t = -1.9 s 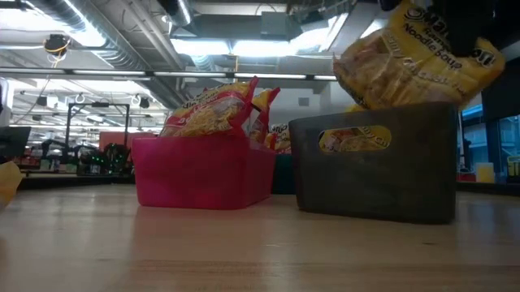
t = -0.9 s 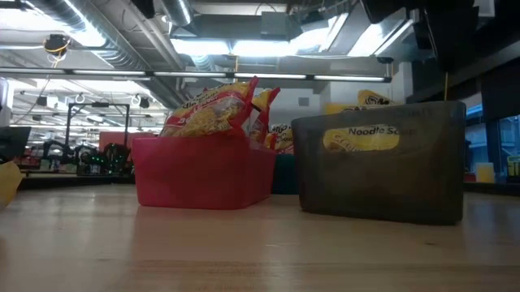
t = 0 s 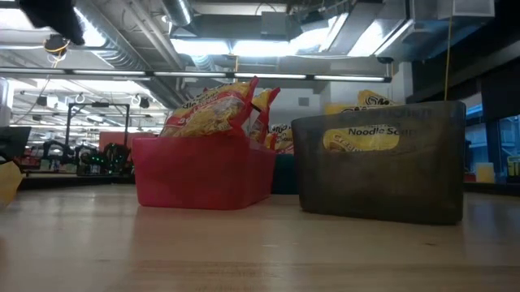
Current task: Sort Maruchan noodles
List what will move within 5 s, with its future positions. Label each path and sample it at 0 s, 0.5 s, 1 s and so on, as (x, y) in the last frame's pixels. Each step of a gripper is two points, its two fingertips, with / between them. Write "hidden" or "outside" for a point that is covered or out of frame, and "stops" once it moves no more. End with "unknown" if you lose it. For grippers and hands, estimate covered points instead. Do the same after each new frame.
yellow Maruchan ramen packet: (4, 184) (4, 184) (4, 184) (4, 184) (3, 184) (5, 178) (10, 161) (86, 119) (209, 60) (313, 40) (349, 70)
robot's left gripper: (83, 43)/(80, 35) (28, 85)/(21, 75) outside outside outside outside outside (69, 5)/(69, 5) outside outside outside

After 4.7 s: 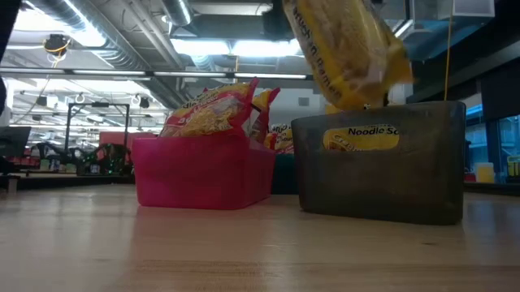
yellow Maruchan ramen packet: (348, 47) (349, 86) (367, 136) (375, 149) stops
robot's left gripper: outside outside (346, 32)/(348, 23) (173, 95)/(171, 89) (4, 43)/outside outside outside outside outside outside outside

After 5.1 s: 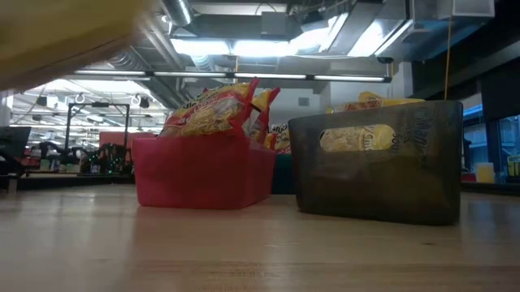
yellow Maruchan ramen packet: (55, 28) (229, 23) (371, 30) (388, 92) (375, 98) (370, 100) (372, 102) stops
robot's left gripper: outside outside outside (356, 48)/(357, 46) (336, 61)/(344, 45) (300, 79)/(308, 64) (304, 110)/(314, 96) (276, 23)/(282, 4) (73, 24)/(62, 10) outside outside

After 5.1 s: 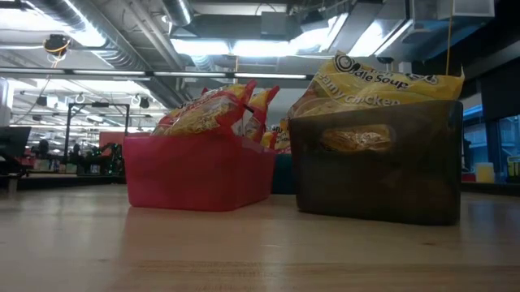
orange Maruchan ramen packet: hidden hidden hidden hidden (275, 104) (277, 121) (277, 124) (277, 123) (276, 122) (276, 128) (277, 133)
robot's right gripper: outside outside outside (283, 54)/(283, 54) (281, 110)/(281, 110) (293, 126)/(293, 126) (289, 135)/(289, 135) (286, 136)/(286, 136) (289, 136)/(291, 137) (288, 121)/(295, 127) (337, 88)/(342, 95)

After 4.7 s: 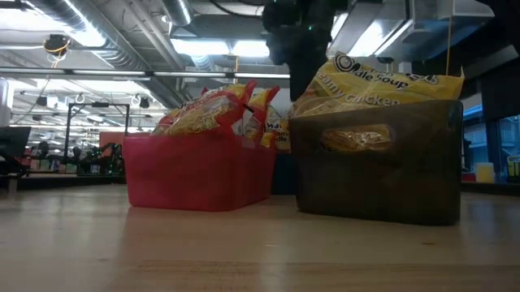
robot's left gripper: outside outside outside outside (63, 48)/(57, 30) (127, 28)/(121, 15) (121, 21)/(106, 6) (127, 36)/(113, 22) (140, 47)/(128, 34) (145, 67)/(135, 57) (153, 73)/(145, 62)
robot's right gripper: (292, 103)/(300, 111) (373, 72)/(368, 81) outside/(410, 7) outside outside outside outside outside (447, 15)/(408, 40) (426, 39)/(396, 61) (406, 52)/(382, 72)

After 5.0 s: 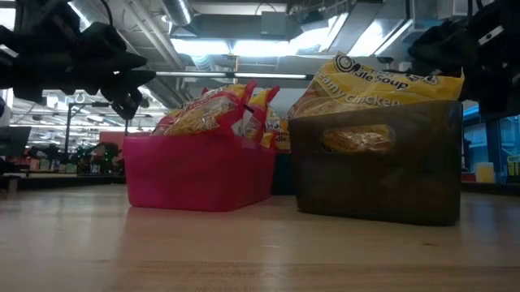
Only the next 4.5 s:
robot's left gripper: (153, 73)/(145, 62) (160, 79)/(154, 69) (160, 79)/(154, 69) (160, 79)/(154, 69) (144, 74)/(137, 63) (128, 78)/(120, 67) stops
robot's right gripper: (406, 52)/(382, 72) (423, 83)/(400, 100) (484, 43)/(443, 62) (489, 34)/(446, 54) stops

